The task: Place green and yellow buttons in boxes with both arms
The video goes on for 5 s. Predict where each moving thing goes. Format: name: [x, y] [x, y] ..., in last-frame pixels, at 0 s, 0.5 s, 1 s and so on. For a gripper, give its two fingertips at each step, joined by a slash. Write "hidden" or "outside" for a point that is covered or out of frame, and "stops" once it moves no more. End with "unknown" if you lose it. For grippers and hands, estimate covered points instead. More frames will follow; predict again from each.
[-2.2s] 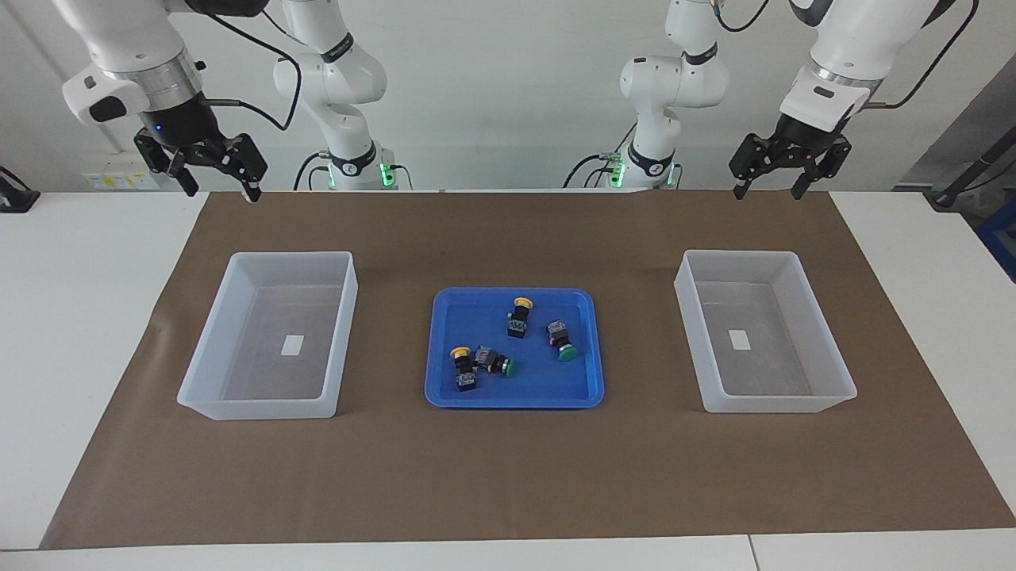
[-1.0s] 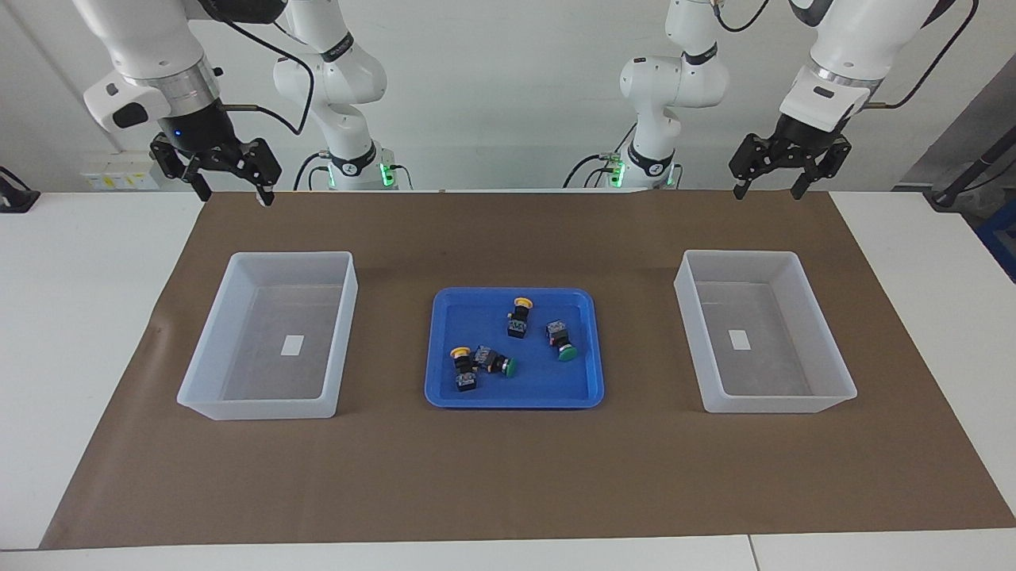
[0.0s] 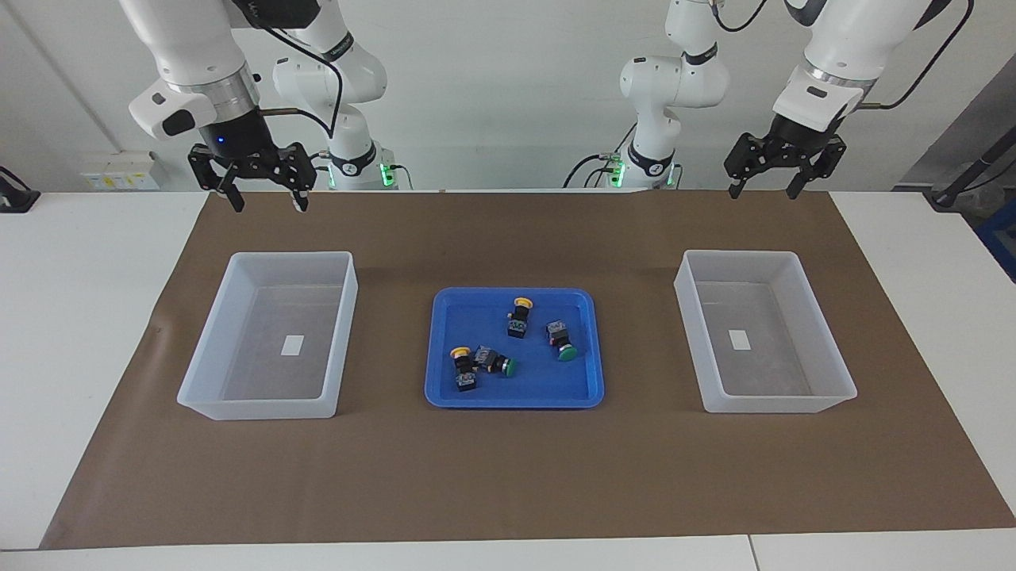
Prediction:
green push button: [495, 362] [495, 362] [495, 362] [495, 362] [496, 362] [498, 361] [501, 357] [462, 348] [330, 321] [297, 334] [286, 343]
robot's left gripper: [735, 194]/[789, 194] [734, 201]/[788, 201] [701, 242]/[753, 242] [688, 268]/[737, 267] [689, 277]/[738, 274] [689, 277]/[739, 274] [690, 277]/[739, 275] [673, 276]/[722, 275] [597, 293]/[645, 295] [532, 306]/[577, 309] [493, 309]/[537, 314]
robot's right gripper: [260, 220]/[320, 218] [344, 276]/[401, 265] [430, 333]/[479, 316] [481, 366]/[522, 346] [482, 372]/[516, 352] [489, 369]/[513, 354] [491, 366]/[508, 356] [415, 320]/[437, 312] [275, 329]/[300, 322] [260, 348]/[283, 342] [279, 349]/[300, 342]

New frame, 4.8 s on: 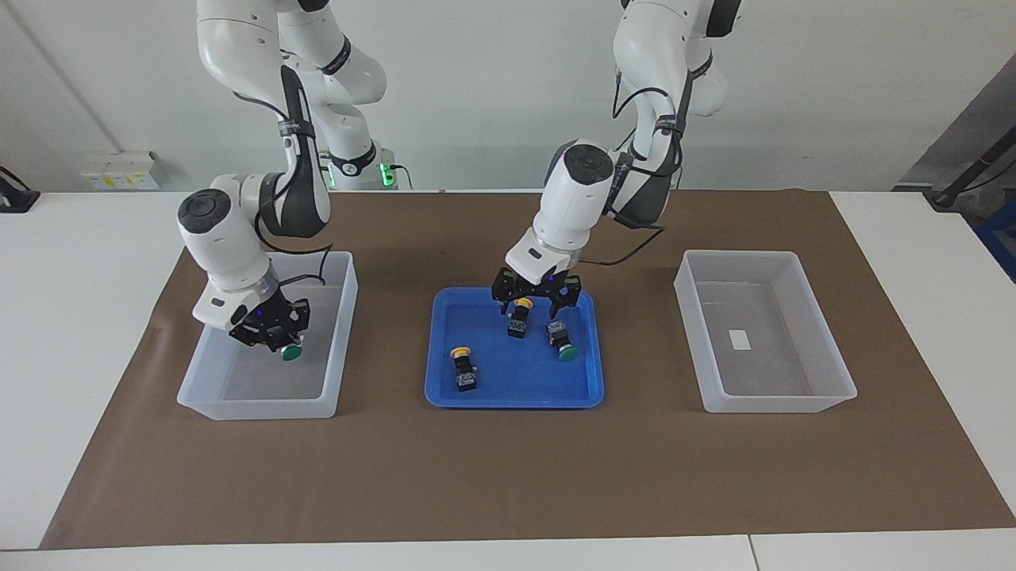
yellow push button: [519, 317] [519, 317] [519, 317] [519, 317] [519, 317] [519, 317] [515, 316] [515, 317] [564, 316] [652, 313] [712, 316]
robot's left gripper: [506, 312]/[551, 316] [486, 304]/[529, 310] [490, 302]/[532, 311] [492, 312]/[532, 320] [494, 313]/[532, 322] [496, 316]/[529, 324] [502, 320]/[522, 325] [503, 321]/[523, 325] [539, 326]/[562, 330] [653, 314]/[677, 315] [724, 318]/[746, 319]
robot's right gripper: [274, 348]/[295, 341] [283, 349]/[303, 343] [257, 345]/[305, 331] [238, 332]/[292, 320] [247, 326]/[300, 317] [238, 281]/[294, 275] [245, 258]/[303, 254] [246, 259]/[303, 254] [259, 261]/[316, 255] [359, 314]/[411, 303] [492, 321]/[538, 308]

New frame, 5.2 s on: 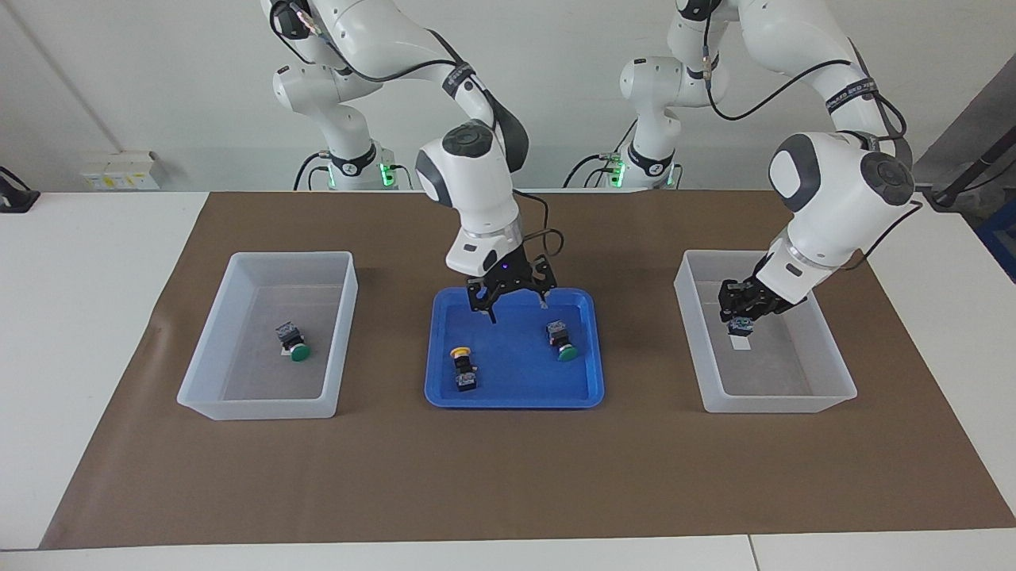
green push button: [560, 339] [560, 339] [561, 340] [561, 341] [552, 341] [515, 335] [402, 334] [288, 345] [261, 349] stops
robot's left gripper: [729, 321]/[750, 322] [727, 323]/[747, 323] [721, 328]/[740, 328] [719, 333]/[738, 333] [721, 332]/[753, 332] [752, 308]/[791, 310] [687, 312]/[726, 311] [593, 319]/[630, 319] [519, 341]/[555, 339] [491, 360]/[525, 358] [484, 366]/[517, 364]
robot's right gripper: [520, 324]/[564, 311] [536, 354]/[576, 339] [541, 354]/[580, 339] [547, 355]/[570, 346] [547, 355]/[563, 349] [449, 333]/[471, 330] [297, 351]/[321, 347] [241, 357]/[264, 352] [256, 356]/[277, 351] [249, 356]/[286, 347] [247, 344]/[300, 338]

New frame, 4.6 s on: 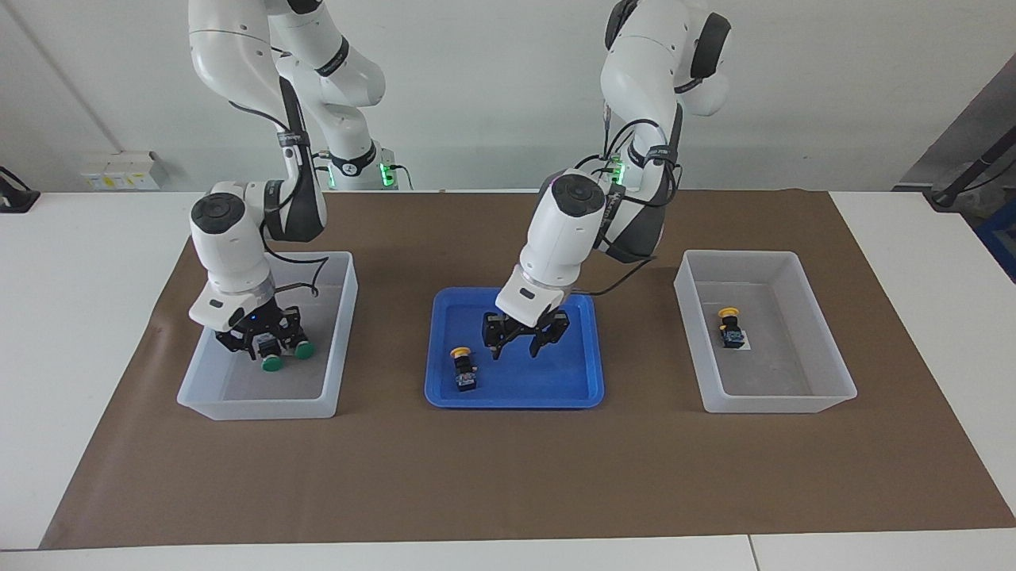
yellow push button: [463, 368] [463, 368] [463, 368] [463, 368] [463, 368] [461, 368] [461, 370] [472, 372] [526, 376] [646, 371] [766, 357]
robot's left gripper: [488, 362]/[522, 360] [482, 368]/[516, 366] [451, 362]/[483, 362] [440, 359]/[472, 361] [433, 357]/[465, 359] [438, 362]/[468, 364] [446, 367]/[466, 368] [459, 368]/[474, 368] [507, 370]/[523, 369] [644, 362]/[660, 359] [757, 348]/[773, 349]
robot's right gripper: [245, 356]/[290, 345] [244, 333]/[299, 330] [221, 287]/[278, 291] [186, 198]/[244, 210] [184, 183]/[242, 194] [180, 184]/[236, 195] [183, 184]/[239, 195] [184, 185]/[240, 195] [184, 185]/[240, 195] [191, 185]/[248, 195] [192, 185]/[249, 195]

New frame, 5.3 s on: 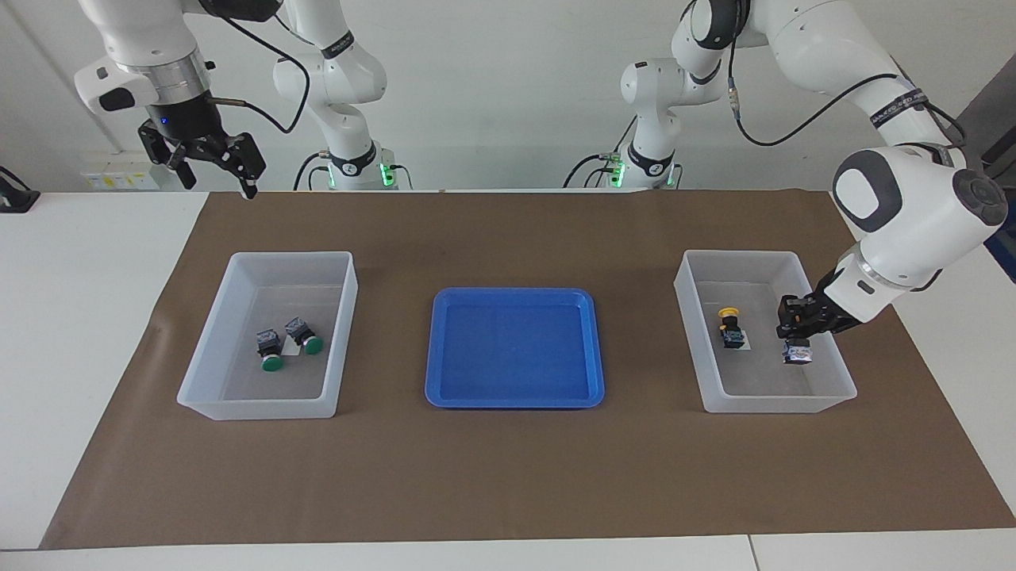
yellow push button: [795, 343] [796, 342] [769, 333] [762, 335] stops
robot's left gripper: [782, 335]/[798, 337] [775, 334]/[791, 336] [760, 329]/[775, 331] [752, 331]/[773, 332] [754, 326]/[787, 329] [791, 286]/[831, 290] [759, 252]/[808, 255] [731, 249]/[780, 251] [731, 245]/[785, 247] [738, 248]/[792, 251] [745, 242]/[800, 244]

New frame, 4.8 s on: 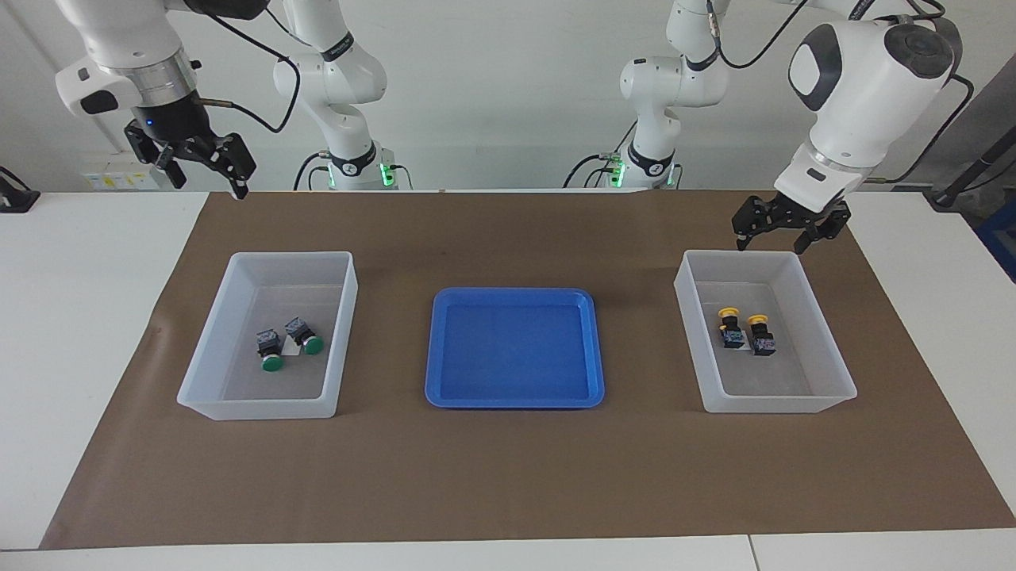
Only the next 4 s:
robot's left gripper: [743, 247]/[796, 249] [750, 233]/[805, 236] [750, 231]/[805, 234] [762, 229]/[816, 230] [766, 228]/[820, 228] [777, 227]/[828, 222] stops

